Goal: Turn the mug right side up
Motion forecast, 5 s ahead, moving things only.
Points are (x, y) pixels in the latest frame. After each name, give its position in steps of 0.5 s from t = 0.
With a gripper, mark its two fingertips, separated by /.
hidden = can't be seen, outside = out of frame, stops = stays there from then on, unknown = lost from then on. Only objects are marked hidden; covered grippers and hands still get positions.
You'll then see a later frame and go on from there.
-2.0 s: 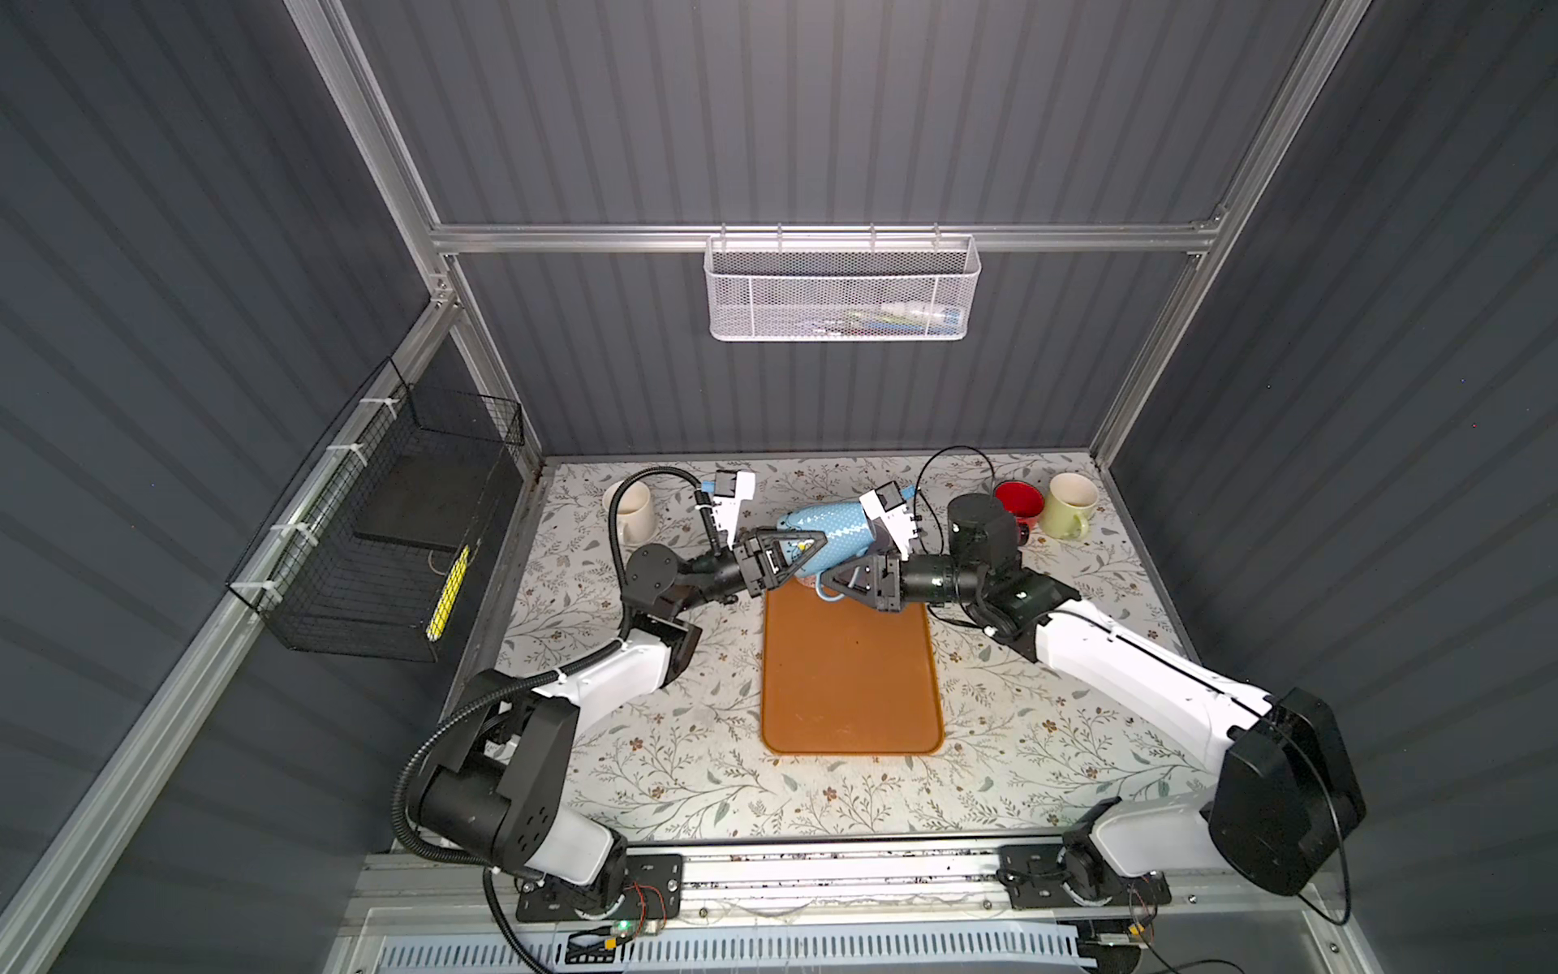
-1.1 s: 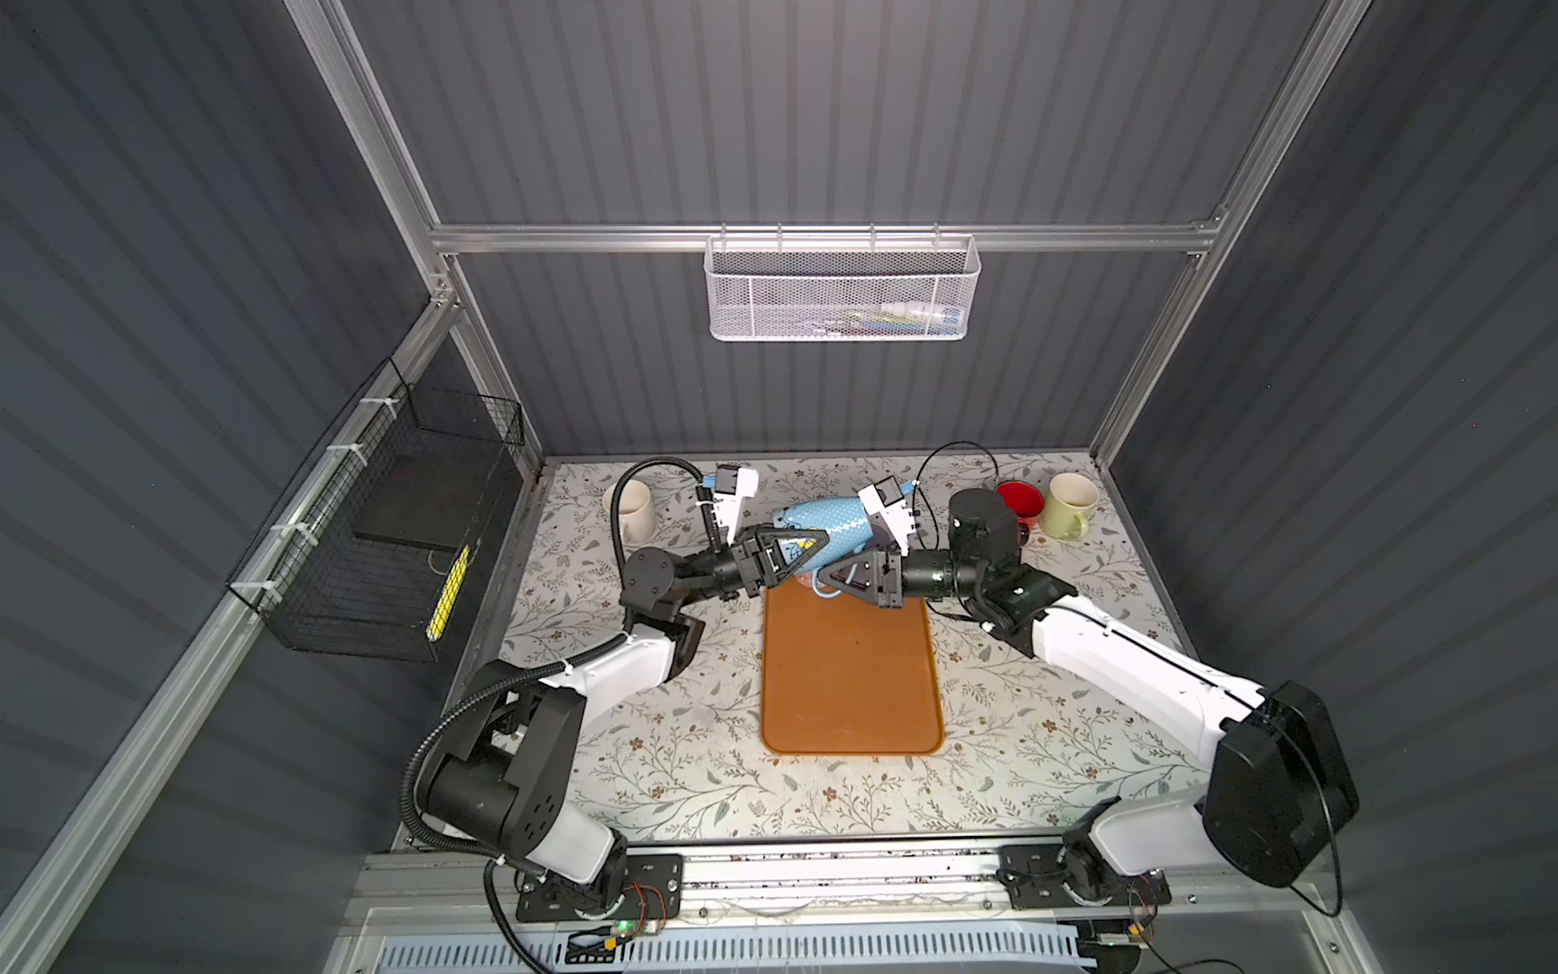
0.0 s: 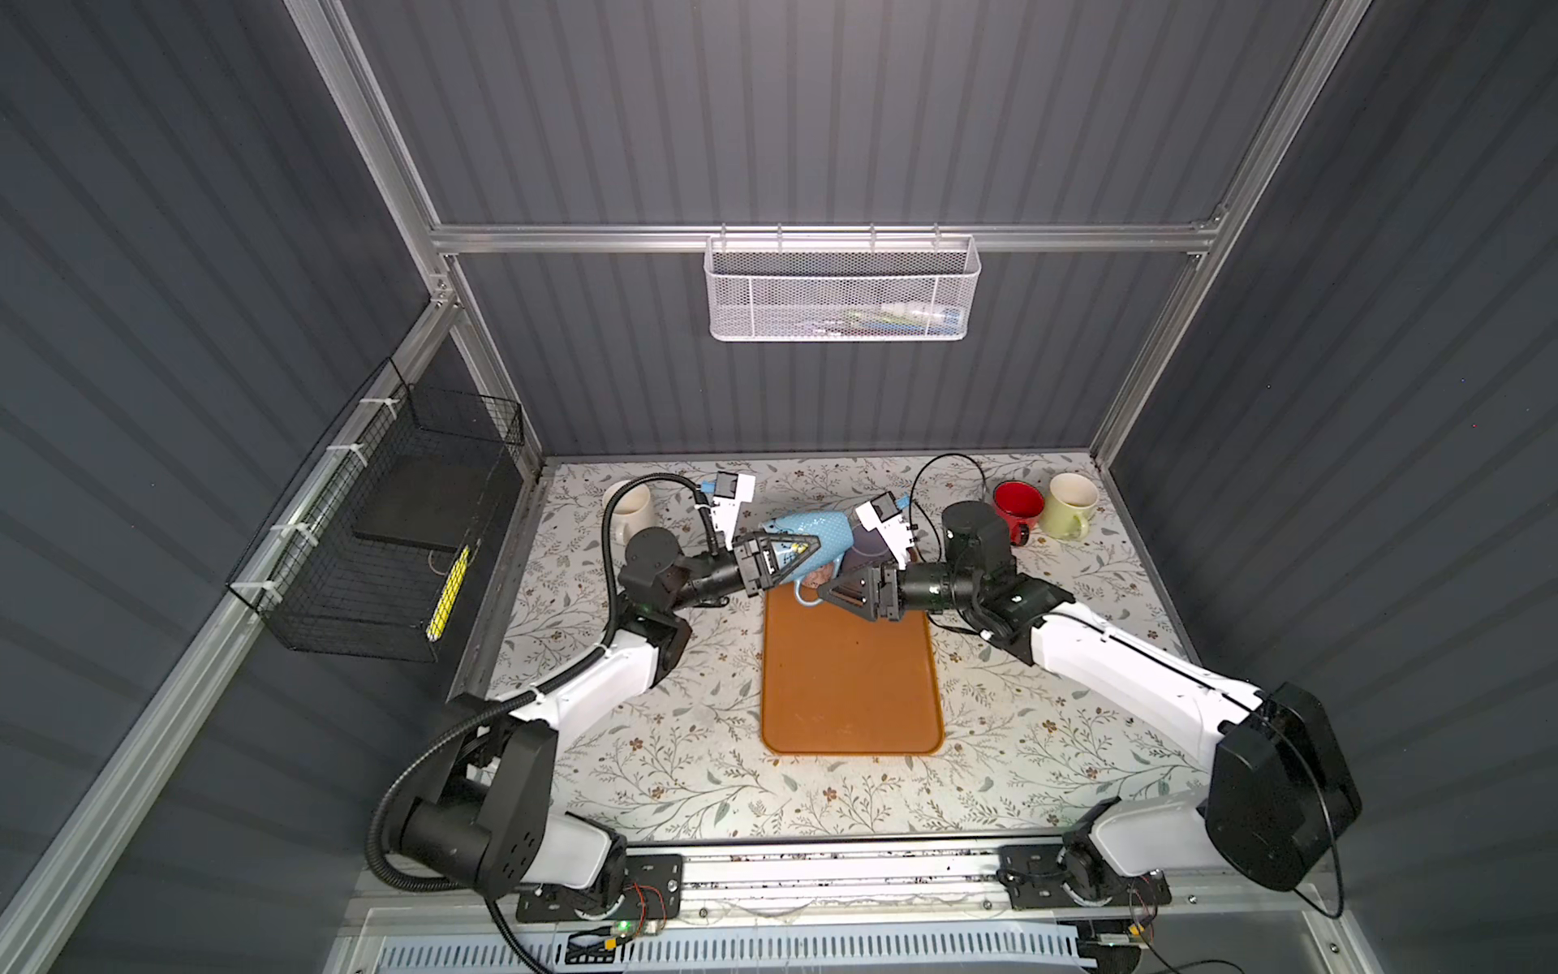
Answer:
light blue mug: (813, 541) (778, 541) (742, 536) (704, 528) (686, 513) stops
robot's left gripper: (815, 540)/(816, 540) (794, 544)/(798, 545) (750, 544)/(755, 545) (722, 540)/(728, 541) (704, 508)/(710, 509) stops

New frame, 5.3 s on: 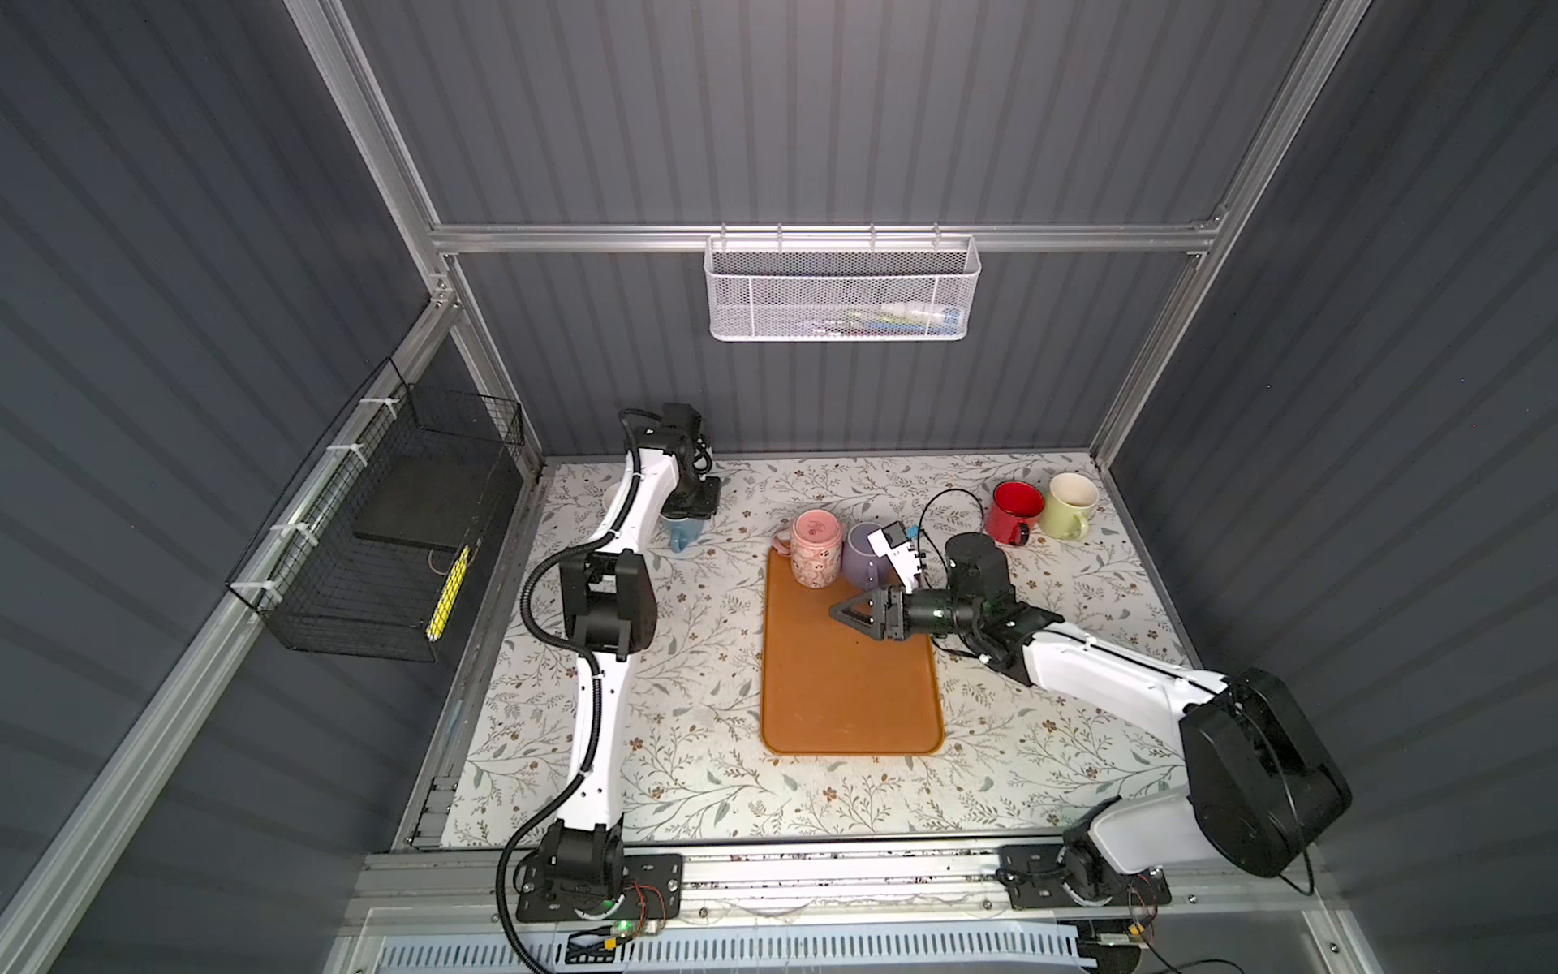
robot's left gripper: (697, 515)/(709, 516) (695, 508)/(713, 509) (693, 507)/(718, 508) (690, 498)/(720, 499) (685, 470)/(717, 472) (701, 453)/(737, 461) (697, 517)/(734, 526) (715, 588)/(751, 596) (733, 603)/(767, 608) (747, 600)/(780, 606) (747, 595)/(780, 600)
robot's right gripper: (830, 612)/(841, 609) (830, 613)/(841, 609) (831, 613)/(842, 609) (831, 613)/(842, 609) (831, 613)/(842, 609) (840, 607)/(854, 602) (869, 600)/(892, 598) (892, 596)/(919, 596) (890, 603)/(918, 602) (886, 598)/(914, 597) (867, 581)/(897, 580)

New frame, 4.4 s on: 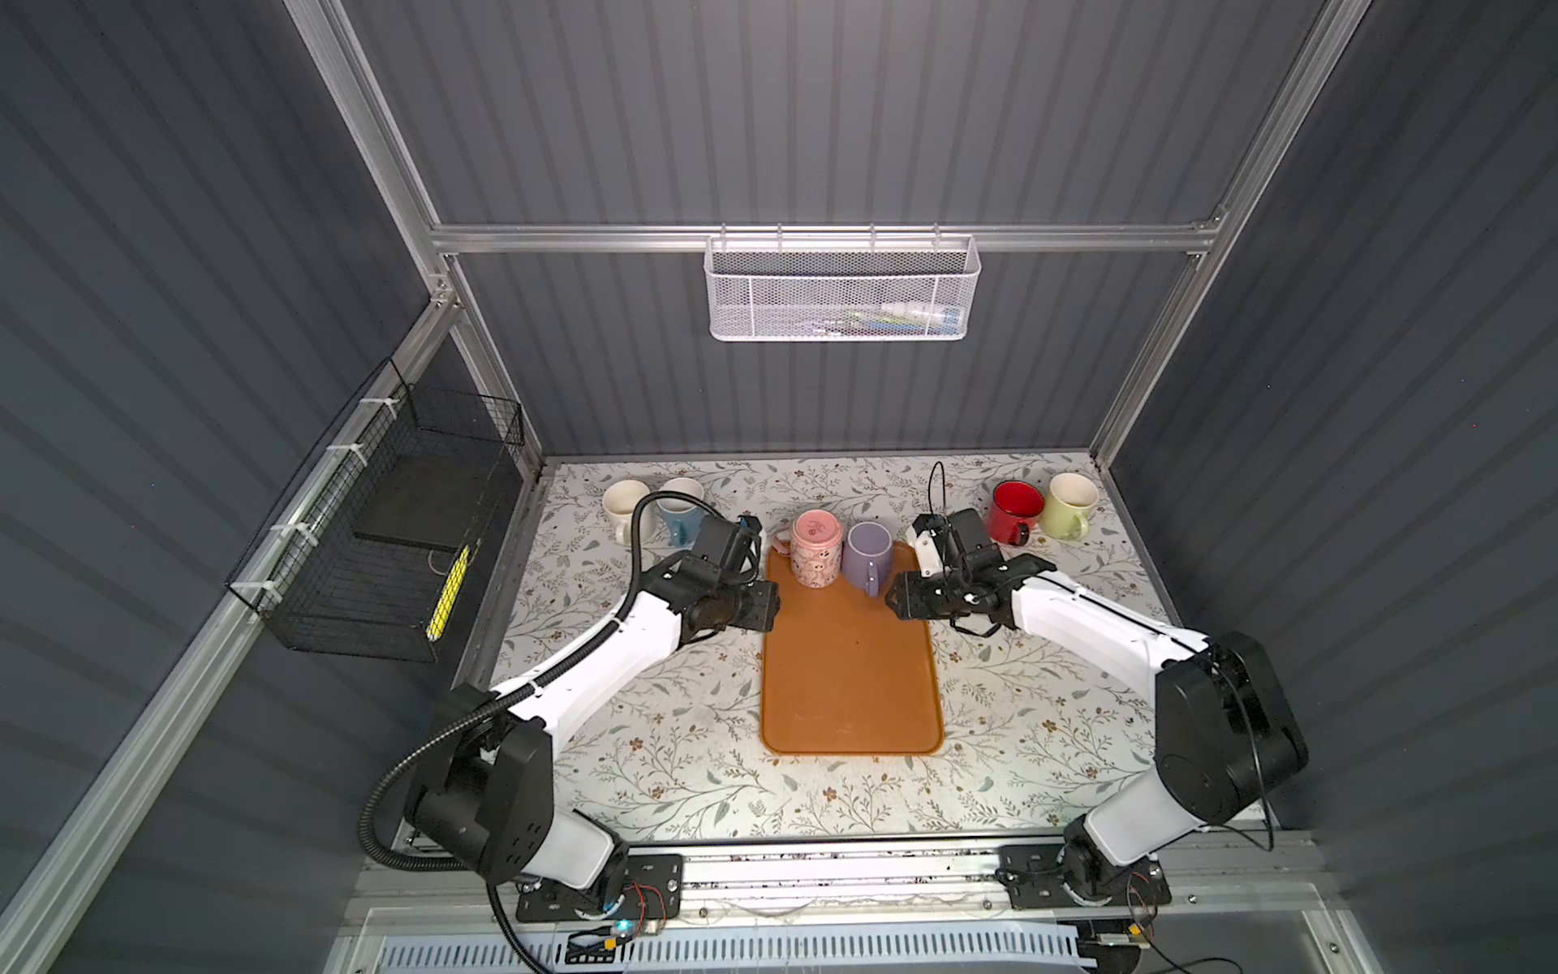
robot's right gripper: (887, 600)/(915, 599) (873, 582)/(902, 582) (861, 584)/(890, 584) (861, 583)/(890, 582) (860, 589)/(888, 587) (856, 591)/(882, 587) (860, 592)/(882, 588) (860, 590)/(881, 586) (861, 592)/(882, 588) (861, 584)/(883, 580) (868, 567)/(902, 561)

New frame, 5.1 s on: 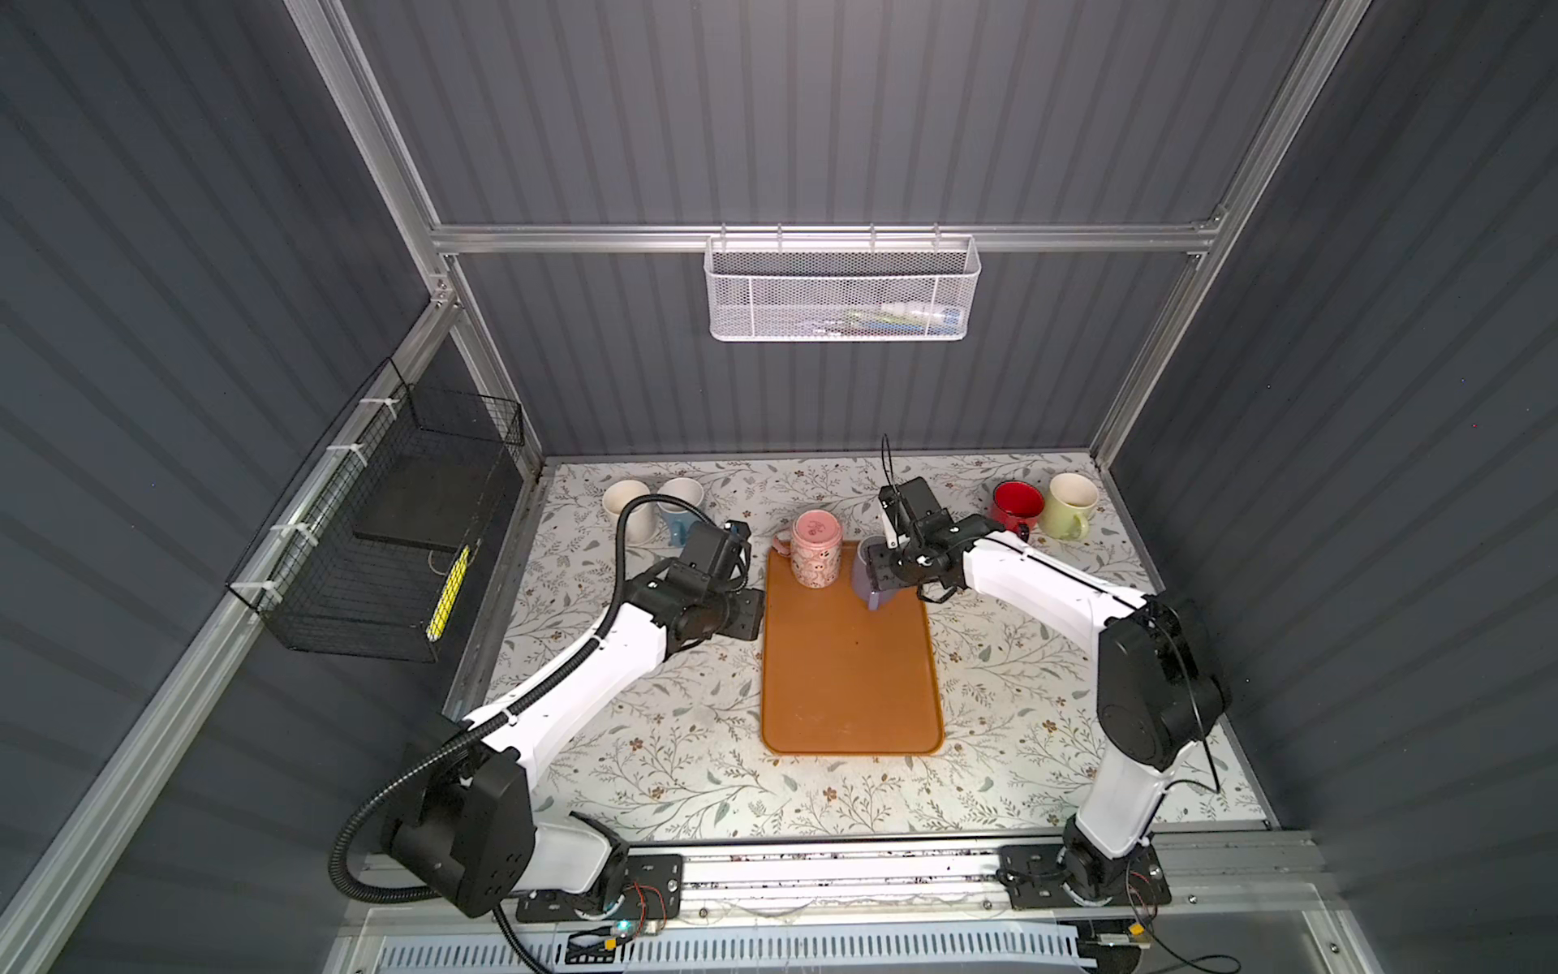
purple mug: (876, 572) (872, 580) (874, 580) (877, 580) (878, 580) (879, 580) (879, 580) (889, 577) (893, 558) (899, 535) (900, 523)
robot's left gripper: (728, 605)/(762, 612) (728, 606)/(762, 613) (726, 605)/(760, 613) (726, 606)/(760, 614) (726, 606)/(760, 614) (724, 610)/(758, 618) (724, 610)/(758, 618) (723, 610)/(757, 618) (733, 599)/(766, 606) (769, 564)/(795, 569) (815, 559)/(833, 565)
robot's right gripper: (868, 571)/(903, 565) (852, 600)/(890, 595) (857, 600)/(888, 599) (871, 601)/(884, 600) (872, 604)/(894, 602) (873, 606)/(890, 605) (878, 605)/(886, 604) (889, 612)/(897, 611) (895, 596)/(904, 595) (893, 576)/(900, 576) (889, 566)/(895, 565)

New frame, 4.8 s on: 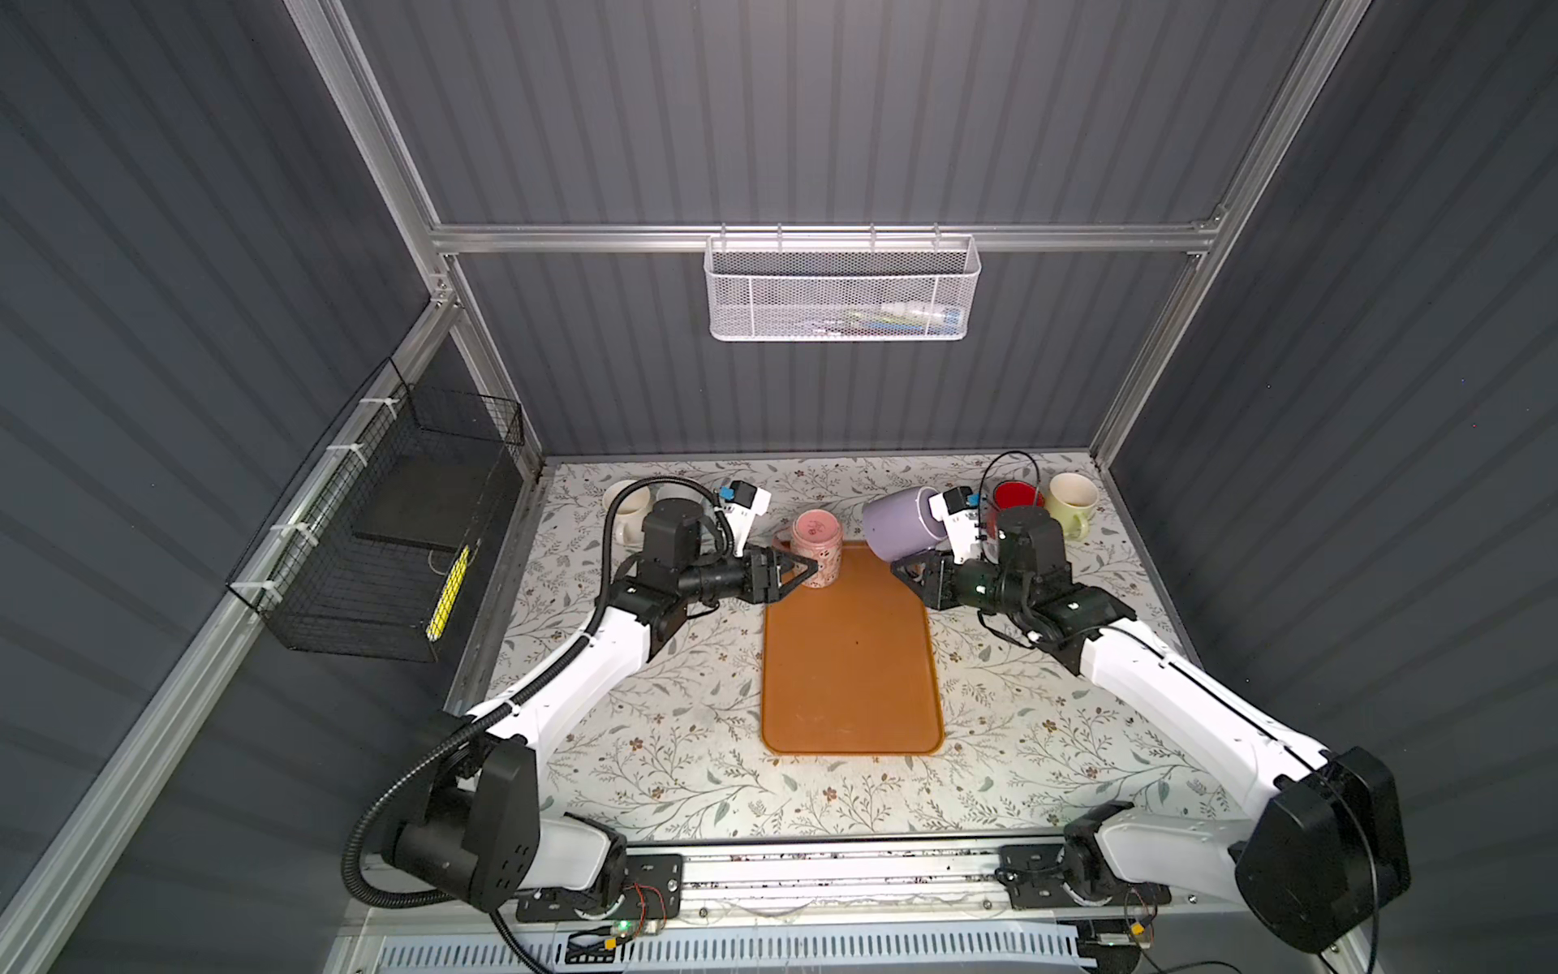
purple mug: (903, 524) (895, 522) (888, 521) (881, 519) (872, 517) (863, 515) (854, 514) (840, 517) (824, 519) (797, 516) (762, 505)
robot's left gripper: (796, 562)/(817, 567) (830, 546)/(843, 555) (839, 533)/(850, 540) (847, 519)/(856, 525) (851, 515)/(857, 519) (854, 516)/(857, 518) (851, 517)/(852, 518) (851, 521)/(852, 522) (827, 524)/(828, 524) (806, 516)/(808, 516) (775, 504)/(779, 505)
robot's right gripper: (893, 567)/(899, 566) (884, 567)/(889, 566) (874, 567)/(878, 566) (866, 565)/(870, 563) (849, 564)/(852, 562) (839, 560)/(842, 558) (835, 561)/(837, 559) (833, 563)/(840, 558) (839, 567)/(847, 563) (843, 569)/(853, 565) (850, 581)/(864, 577)

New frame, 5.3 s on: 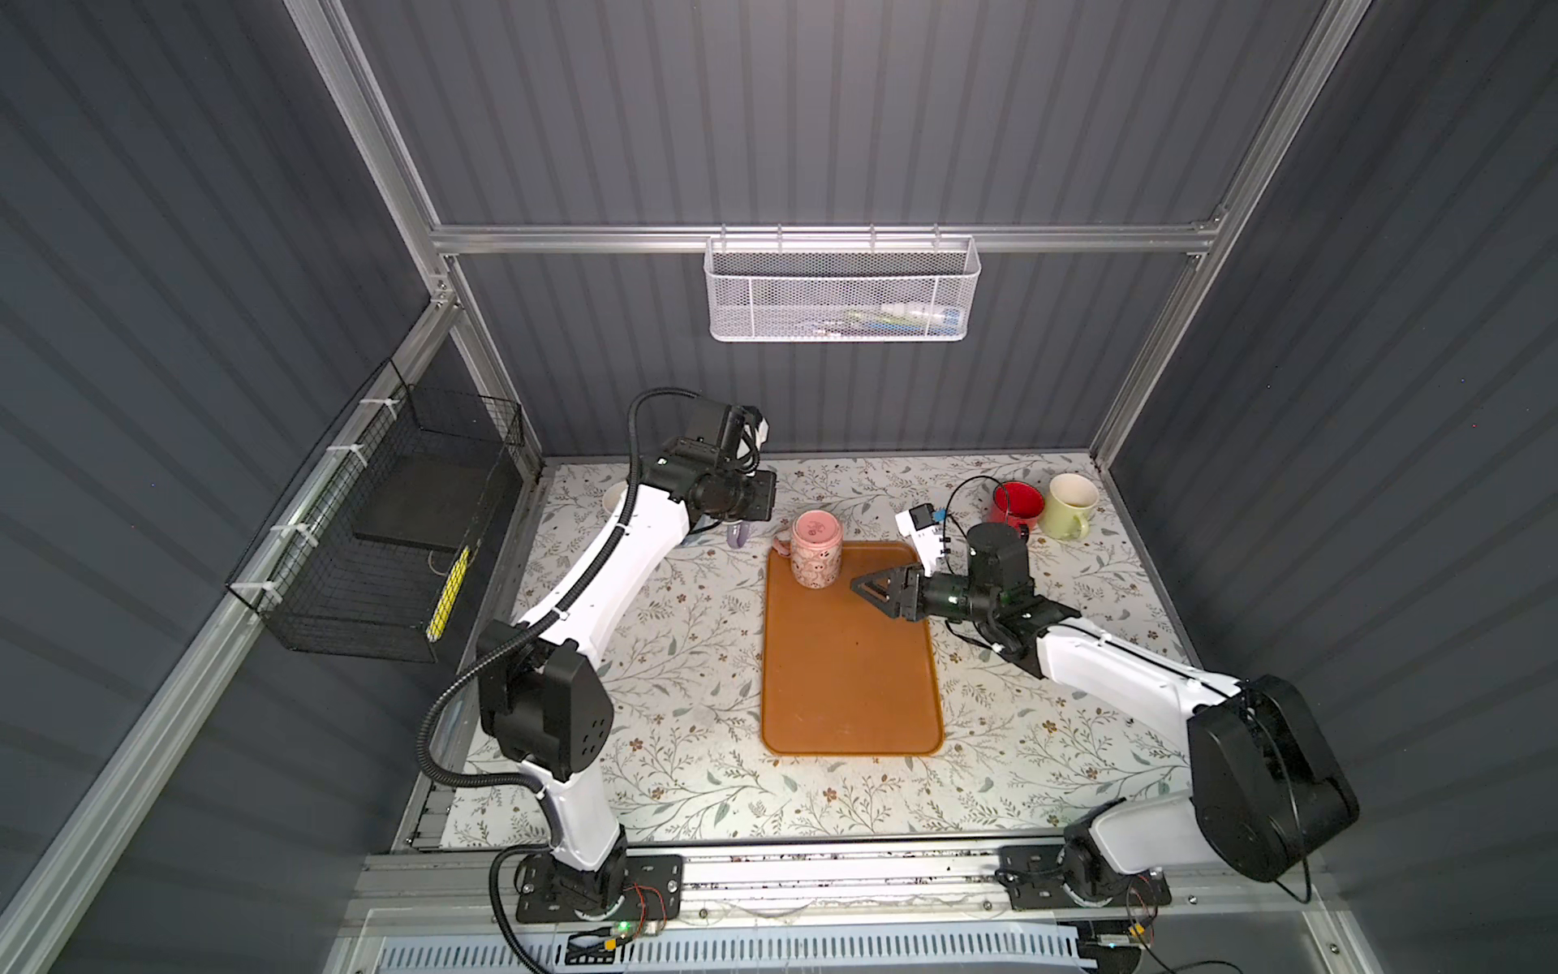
robot's left gripper: (765, 498)/(769, 499) (758, 504)/(761, 505) (746, 502)/(749, 502) (751, 506)/(754, 507) (753, 517)/(756, 517) (751, 517)/(754, 517) (751, 514)/(754, 515) (745, 508)/(755, 510) (742, 507)/(754, 509) (739, 505)/(752, 506) (728, 502)/(756, 505)

